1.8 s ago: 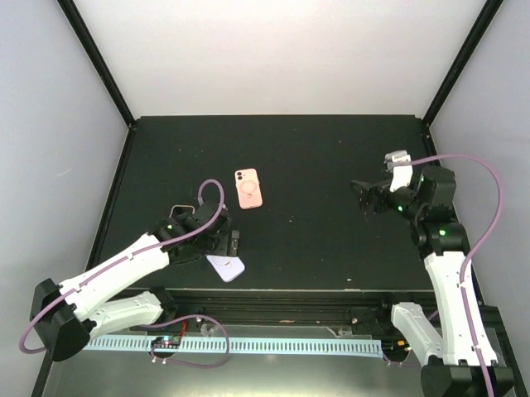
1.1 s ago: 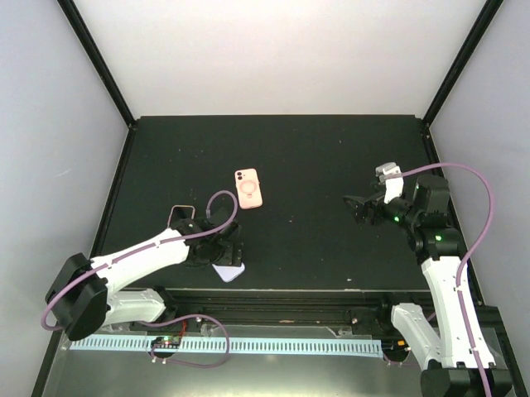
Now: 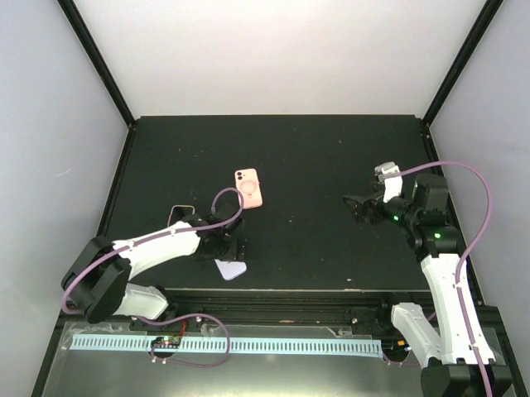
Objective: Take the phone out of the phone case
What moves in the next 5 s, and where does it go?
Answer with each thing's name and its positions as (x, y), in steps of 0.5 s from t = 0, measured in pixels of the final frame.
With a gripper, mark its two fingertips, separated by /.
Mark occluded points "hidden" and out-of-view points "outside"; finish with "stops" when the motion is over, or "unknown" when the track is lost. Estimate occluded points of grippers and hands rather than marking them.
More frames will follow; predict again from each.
lavender phone case: (223, 257) (225, 256) (230, 253) (235, 252) (236, 251) (236, 251) (236, 251) (241, 245) (273, 191) (277, 200) (281, 198)
black phone: (223, 257) (225, 256) (230, 253) (235, 252) (236, 251) (236, 251) (236, 251) (241, 245) (273, 191) (277, 200) (281, 198)
left gripper: (214, 262)/(236, 248) (211, 257)/(237, 247) (212, 250)/(245, 244) (219, 243)/(251, 245) (220, 242)/(252, 245) (219, 242)/(252, 245) (220, 242)/(251, 245) (227, 235)/(254, 238) (279, 190)/(284, 186) (280, 201)/(283, 197) (284, 203)/(285, 199)
right gripper: (356, 219)/(344, 197) (356, 219)/(343, 197) (356, 219)/(343, 197) (355, 219)/(342, 197) (355, 219)/(342, 197) (355, 219)/(342, 197) (355, 219)/(342, 197) (355, 219)/(343, 197) (353, 218)/(337, 197) (305, 231)/(308, 205) (292, 232)/(293, 207)

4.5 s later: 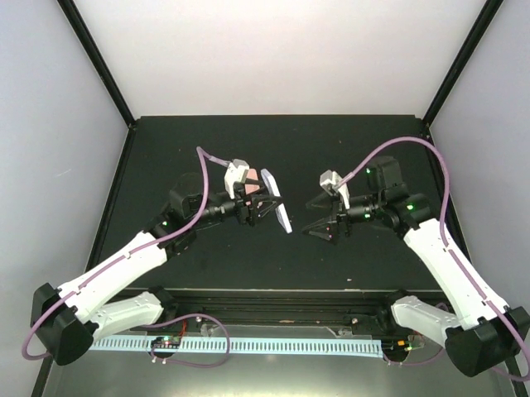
lavender phone case: (277, 201) (282, 198) (289, 198) (296, 196) (306, 189) (315, 182) (319, 180) (315, 184) (284, 192) (278, 215) (279, 221)
black phone: (277, 201) (282, 198) (289, 197) (297, 195) (306, 189) (315, 182) (319, 180) (315, 184) (284, 192) (278, 215) (279, 221)
left gripper: (280, 202)/(282, 198) (284, 203)/(286, 199) (285, 202)/(280, 190) (287, 200)/(279, 182) (296, 193)/(293, 177) (306, 186)/(306, 173) (315, 180)/(318, 173) (315, 180)/(319, 176) (283, 188)/(287, 183) (279, 212)/(283, 208) (279, 218)/(283, 214)
right gripper: (302, 232)/(306, 205) (292, 232)/(292, 208) (291, 225)/(295, 212) (293, 220)/(300, 214) (301, 214)/(308, 208) (309, 209)/(316, 203) (312, 207)/(320, 201) (310, 212)/(318, 201) (305, 223)/(317, 196) (299, 244)/(302, 221) (298, 250)/(300, 233)

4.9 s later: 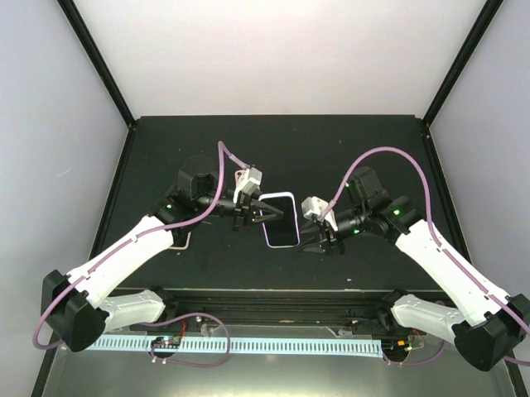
lavender phone case: (279, 220) (277, 223) (277, 224) (277, 221) (278, 222) (278, 217) (277, 212) (277, 210) (279, 210) (281, 206) (283, 207)
black phone: (279, 220) (277, 223) (277, 224) (277, 221) (278, 222) (278, 217) (277, 212) (277, 210) (279, 210) (281, 206) (283, 207)
left gripper: (280, 218)/(284, 213) (276, 221)/(281, 217) (276, 222)/(281, 218) (277, 219)/(281, 215) (277, 219)/(282, 215) (277, 215)/(281, 210) (277, 210)/(280, 205) (277, 208)/(281, 203) (279, 210)/(283, 205) (279, 205)/(282, 200) (279, 203)/(283, 198)
right gripper: (298, 249)/(300, 231) (297, 256)/(299, 240) (295, 252)/(298, 242) (294, 248)/(297, 242) (304, 219)/(307, 210) (301, 226)/(304, 217) (297, 233)/(301, 225) (294, 238)/(298, 230) (293, 236)/(297, 231) stops

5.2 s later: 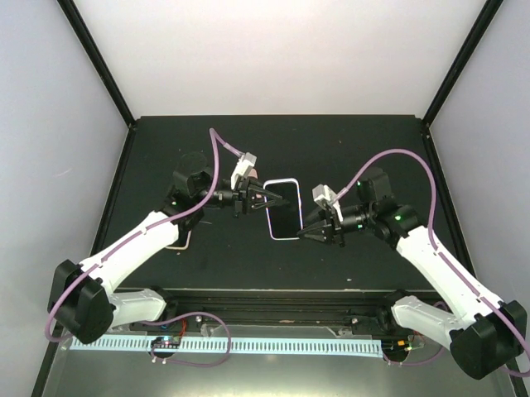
lavender phone case: (283, 209) (283, 213) (284, 216) (286, 216) (288, 213) (290, 210) (293, 206) (295, 202) (300, 198) (316, 193) (317, 208)
black phone: (283, 209) (283, 213) (284, 216) (286, 216) (288, 213) (290, 210) (292, 206) (295, 202) (299, 198) (315, 193) (316, 208)
left gripper: (280, 203)/(284, 198) (278, 206)/(282, 202) (279, 208)/(283, 204) (281, 209)/(285, 204) (283, 207)/(287, 202) (286, 204)/(289, 199) (286, 198)/(290, 193) (286, 192)/(290, 186) (285, 189)/(290, 182) (273, 219)/(279, 203) (303, 243)/(302, 228)
right gripper: (296, 236)/(300, 231) (301, 246)/(304, 230) (300, 247)/(304, 236) (301, 246)/(304, 238) (303, 239)/(306, 232) (305, 233)/(307, 226) (308, 227)/(309, 219) (310, 222)/(311, 212) (314, 216)/(314, 206) (323, 213)/(324, 205) (322, 223)/(323, 217)

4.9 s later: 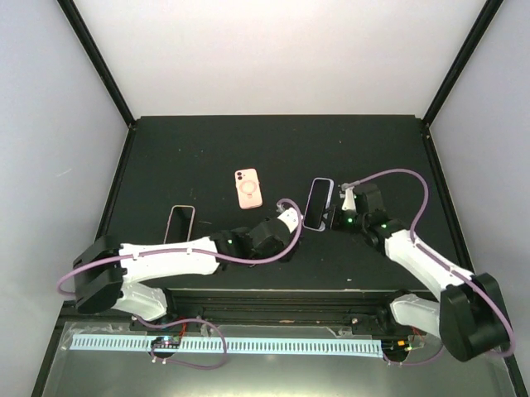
lavender phone case: (318, 204) (315, 218) (309, 218) (305, 218) (301, 213) (296, 211) (295, 208) (298, 204) (305, 197) (361, 160) (379, 170)
black phone: (317, 204) (314, 218) (308, 218) (304, 218) (300, 213) (295, 211) (290, 207) (282, 199) (273, 199) (266, 210) (267, 213)
left gripper: (299, 245)/(300, 228) (315, 239)/(307, 227) (311, 234)/(302, 226) (309, 231)/(300, 223) (305, 228)/(295, 222) (297, 228)/(289, 222) (290, 223)/(282, 220) (280, 216)/(274, 213) (269, 215)/(264, 213) (261, 227)/(256, 224) (262, 228)/(257, 226)
right gripper: (323, 221)/(324, 214) (321, 231)/(322, 224) (317, 228)/(318, 222) (315, 228)/(315, 221) (311, 225)/(312, 218) (305, 223)/(306, 217) (303, 220)/(304, 215) (303, 216)/(303, 212) (308, 210)/(307, 206) (364, 177)/(363, 171) (385, 179)/(384, 174)

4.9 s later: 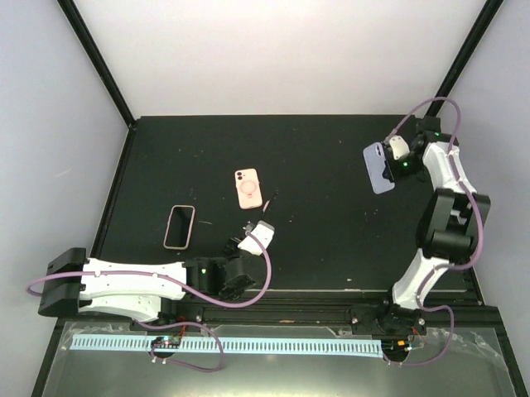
lavender phone case: (378, 168) (382, 177) (378, 182) stops
black phone: (267, 212) (268, 216) (269, 208) (271, 200) (273, 195) (276, 196) stops
left gripper: (262, 227)/(257, 225) (263, 231)/(258, 228) (266, 222)/(261, 219) (272, 211)/(268, 207) (279, 206)/(276, 199) (286, 209)/(284, 199) (277, 206)/(268, 198) (266, 200)/(247, 195) (263, 188)/(236, 187) (261, 182)/(232, 184) (260, 181)/(232, 184)
right gripper: (384, 178)/(383, 172) (387, 184)/(386, 179) (394, 189)/(394, 178) (385, 203)/(377, 187) (376, 213)/(361, 195) stops

